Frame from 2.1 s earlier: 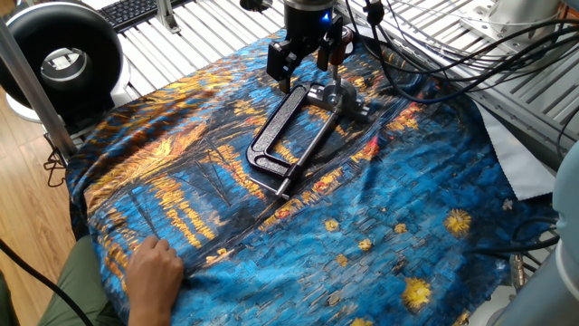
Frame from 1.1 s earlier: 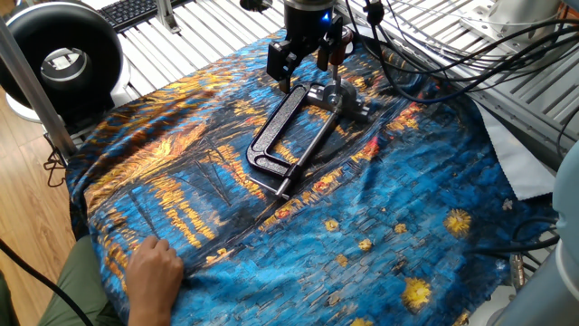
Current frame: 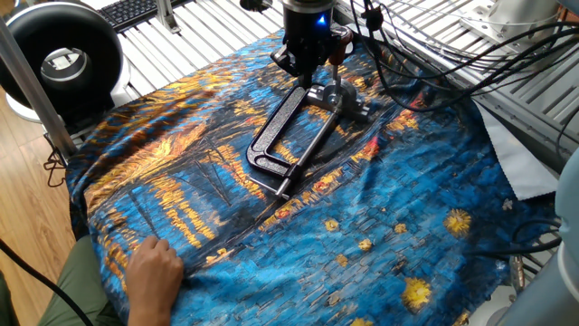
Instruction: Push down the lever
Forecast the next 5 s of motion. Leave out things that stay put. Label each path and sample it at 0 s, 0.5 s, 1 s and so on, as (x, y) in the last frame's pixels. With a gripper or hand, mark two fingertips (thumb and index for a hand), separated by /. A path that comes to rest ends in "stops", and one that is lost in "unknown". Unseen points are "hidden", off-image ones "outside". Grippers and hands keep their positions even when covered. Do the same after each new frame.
black C-clamp: (289, 139) (289, 139) (289, 139) (289, 139) (286, 138) (274, 135) stops
human hand: (136, 253)/(152, 237) (136, 252)/(153, 237) (162, 239)/(179, 224) (227, 206)/(245, 195) (246, 193)/(265, 181) (226, 195)/(242, 177) stops
gripper: (306, 86)/(307, 86) (314, 86)/(314, 86) (341, 81)/(341, 81) (367, 77)/(367, 77) (369, 84)/(369, 84) (351, 92)/(352, 92) (335, 92)/(336, 91) (335, 85)/(335, 85) (326, 86)/(327, 86) (336, 74)/(337, 73) (346, 61)/(346, 61)

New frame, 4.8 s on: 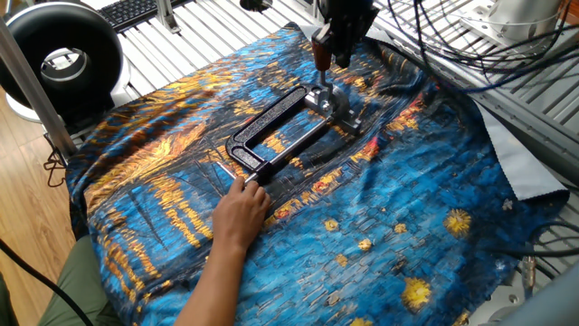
metal lever with red-brown handle: (330, 91) (330, 91) (329, 90) (328, 89) (325, 87) (323, 86) (320, 86) (318, 86) (316, 87) stops
gripper: (343, 66)/(343, 65) (345, 59)/(345, 59) (339, 56)/(339, 56) (332, 52)/(332, 52) (323, 46)/(323, 46) (311, 42)/(311, 41) (301, 39)/(302, 39) (294, 39)/(295, 39) (288, 42)/(289, 42) (284, 46)/(284, 46) (281, 49)/(281, 49)

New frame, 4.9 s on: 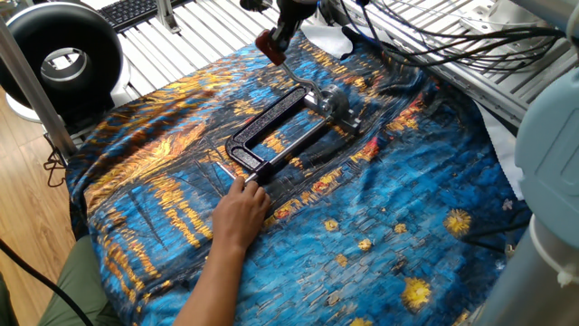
metal lever with red-brown handle: (314, 88) (313, 89) (312, 89) (312, 90) (312, 90) (312, 90) (311, 91) (310, 93) (308, 96) stops
gripper: (281, 49)/(282, 48) (278, 51)/(278, 51) (278, 55)/(278, 55) (283, 60)/(283, 59) (290, 71)/(291, 70) (292, 71)/(292, 71) (280, 72)/(280, 71) (276, 72)/(276, 72) (271, 76)/(271, 76) (269, 81)/(269, 81) (269, 84)/(269, 83)

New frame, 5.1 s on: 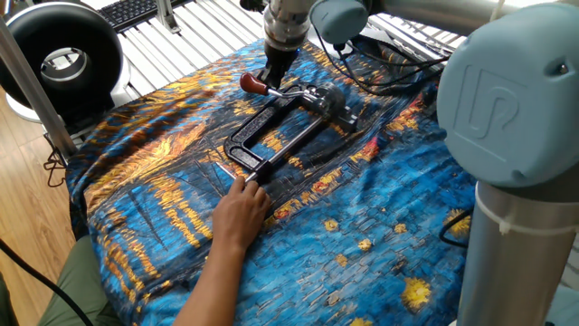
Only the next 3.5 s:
human hand: (226, 195)/(242, 177) (226, 195)/(242, 177) (226, 195)/(242, 177) (226, 195)/(242, 177) (226, 195)/(242, 177) (162, 224)/(175, 207) (81, 261)/(91, 244) (1, 298)/(7, 282)
gripper: (269, 84)/(270, 83) (279, 83)/(279, 83) (293, 80)/(293, 80) (288, 88)/(289, 88) (273, 89)/(273, 89) (284, 87)/(284, 87) (283, 81)/(284, 81) (282, 89)/(282, 88)

